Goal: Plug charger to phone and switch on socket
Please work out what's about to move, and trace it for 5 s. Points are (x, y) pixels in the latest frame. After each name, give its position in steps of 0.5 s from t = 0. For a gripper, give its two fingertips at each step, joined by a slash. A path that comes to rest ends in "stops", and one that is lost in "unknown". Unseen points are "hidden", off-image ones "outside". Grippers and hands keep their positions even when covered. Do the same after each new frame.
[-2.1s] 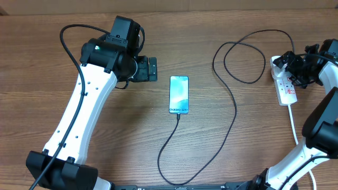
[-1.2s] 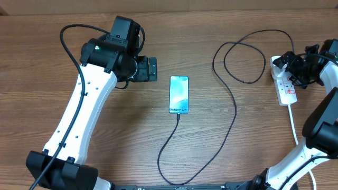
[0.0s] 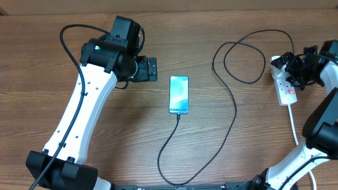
robot's left gripper: (125, 76)/(153, 74) (125, 76)/(153, 74) (125, 76)/(153, 74) (125, 76)/(153, 74) (125, 76)/(153, 74) (123, 75)/(152, 73) (104, 67)/(136, 64) (93, 84)/(124, 84) (82, 101)/(114, 101) (86, 104)/(117, 105) (89, 112)/(118, 111)
robot's right gripper: (272, 64)/(286, 78) (283, 59)/(300, 76) (290, 60)/(308, 79) stops

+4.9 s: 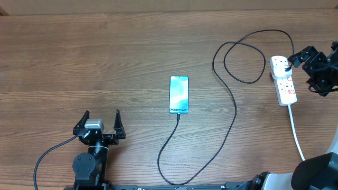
robot's right gripper: (290, 60)/(308, 79) (290, 60)/(308, 79) (290, 60)/(308, 79) (290, 60)/(308, 79) (290, 42)/(311, 59) (250, 57)/(274, 61) (249, 89)/(273, 92) (247, 103)/(271, 106) (250, 104)/(274, 107) (248, 105)/(273, 106) (242, 106)/(267, 106)

